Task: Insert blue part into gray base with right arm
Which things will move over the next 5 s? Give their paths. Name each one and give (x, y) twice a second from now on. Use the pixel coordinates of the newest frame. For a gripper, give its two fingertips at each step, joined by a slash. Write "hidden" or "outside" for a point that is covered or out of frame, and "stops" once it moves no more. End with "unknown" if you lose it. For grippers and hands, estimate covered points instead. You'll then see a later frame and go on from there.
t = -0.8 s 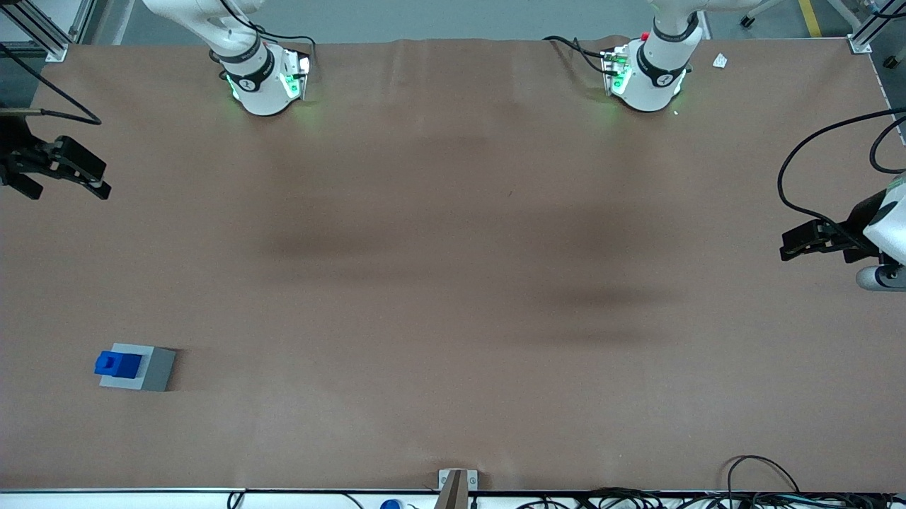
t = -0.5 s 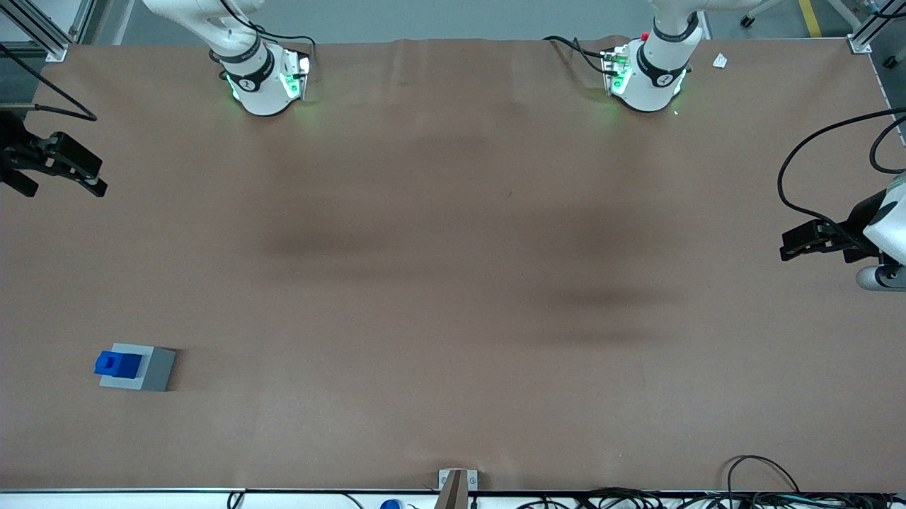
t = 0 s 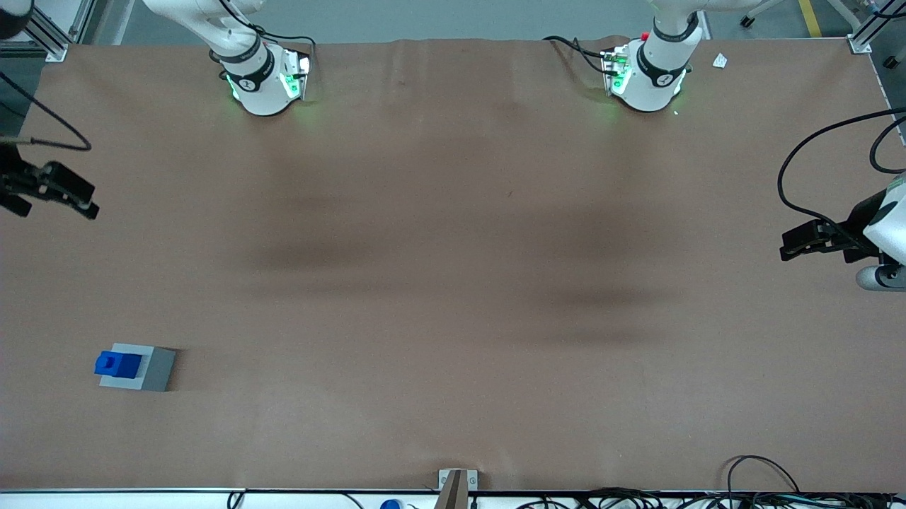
blue block part: (118, 365) (118, 365) (118, 365) (118, 365) (118, 365) (118, 365) (118, 366) (121, 370) (129, 374) (190, 377) (212, 375)
gripper: (33, 213)/(95, 214) (39, 274)/(93, 279) (51, 334)/(99, 338) (80, 361)/(124, 363) (81, 367)/(122, 371) (89, 367)/(129, 371) (102, 367)/(124, 369) (92, 370)/(114, 372) (110, 378)/(134, 378) (184, 380)/(205, 383) (192, 376)/(212, 380)

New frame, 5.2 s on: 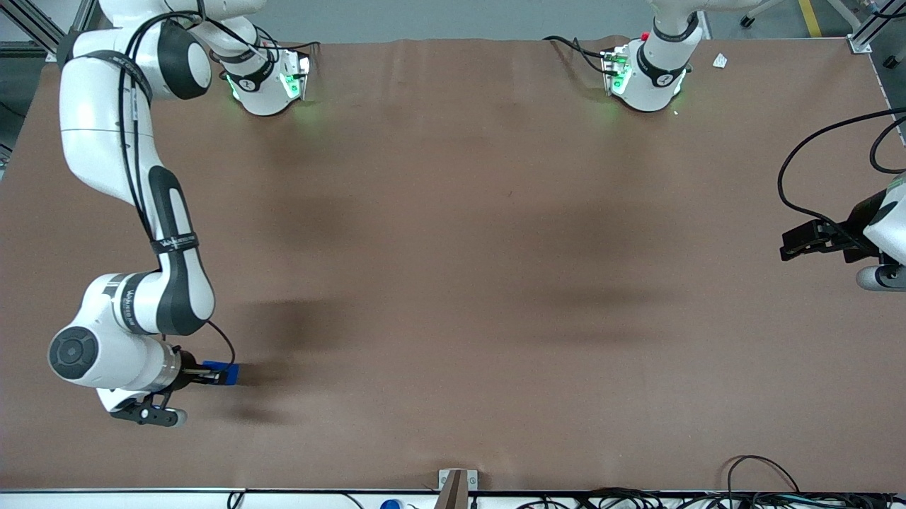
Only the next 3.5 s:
gripper: (203, 376)/(224, 379) (212, 372)/(232, 375) (210, 376)/(234, 379) (191, 375)/(229, 381) (123, 355)/(167, 362) (51, 292)/(103, 300) (49, 226)/(101, 232) (29, 193)/(83, 199)

